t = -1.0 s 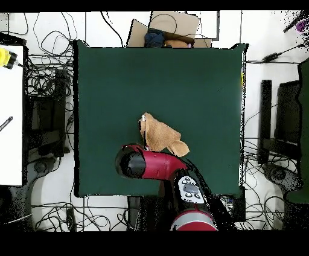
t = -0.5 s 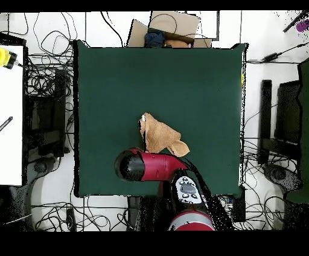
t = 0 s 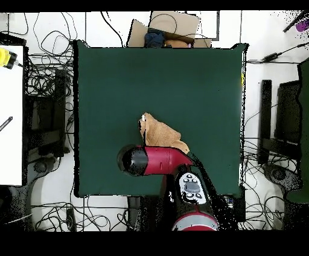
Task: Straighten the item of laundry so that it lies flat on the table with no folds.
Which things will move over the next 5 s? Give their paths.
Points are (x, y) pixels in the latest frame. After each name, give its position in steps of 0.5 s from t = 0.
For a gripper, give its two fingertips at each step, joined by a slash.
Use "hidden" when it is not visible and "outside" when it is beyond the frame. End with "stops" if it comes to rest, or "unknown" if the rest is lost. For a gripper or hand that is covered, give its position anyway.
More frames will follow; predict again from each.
tan towel: (159, 139) (159, 139) (159, 139) (159, 139) (157, 141) (151, 147) (146, 150) (138, 150) (122, 159) (137, 141) (148, 130)
gripper: (137, 154)/(147, 153) (144, 143)/(153, 142) (145, 142)/(154, 140) (149, 141)/(149, 141) (150, 142)/(150, 142) (143, 157)/(143, 157) (142, 157)/(142, 157) (136, 158)/(136, 158) (123, 171)/(123, 171) (136, 152)/(137, 152) (155, 141)/(155, 141)

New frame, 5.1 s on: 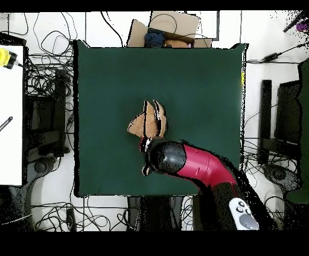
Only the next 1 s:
tan towel: (149, 130) (150, 136) (153, 137)
gripper: (154, 144)/(154, 144) (149, 151)/(149, 151) (150, 153)/(150, 153)

